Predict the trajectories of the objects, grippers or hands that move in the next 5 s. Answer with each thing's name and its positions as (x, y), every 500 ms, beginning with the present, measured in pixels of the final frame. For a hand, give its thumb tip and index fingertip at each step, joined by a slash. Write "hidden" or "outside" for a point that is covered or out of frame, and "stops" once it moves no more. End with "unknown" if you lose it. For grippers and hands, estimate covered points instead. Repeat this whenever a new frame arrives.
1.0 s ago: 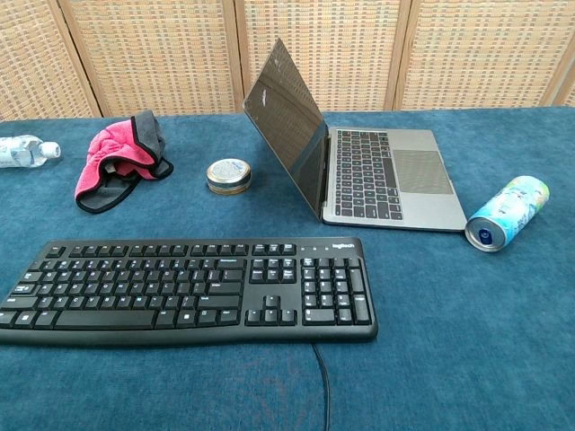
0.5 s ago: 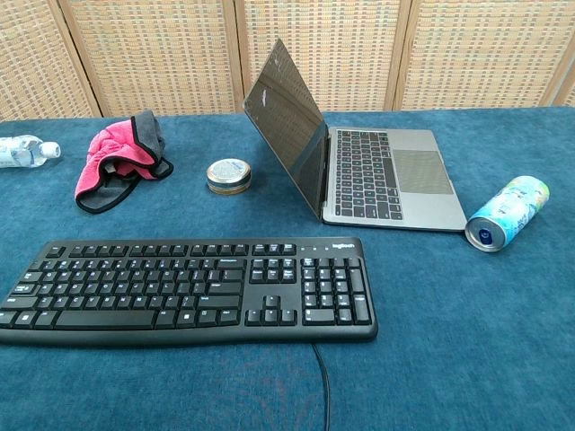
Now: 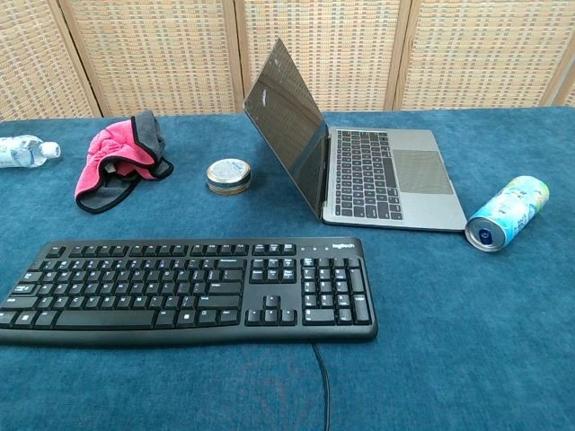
robot hand: outside outside outside (0, 246)/(63, 223) (19, 272)/(90, 258) (25, 283)/(93, 270) (26, 287)/(93, 275) (26, 287)/(93, 275) (29, 268)/(94, 244) (31, 247)/(94, 204) outside

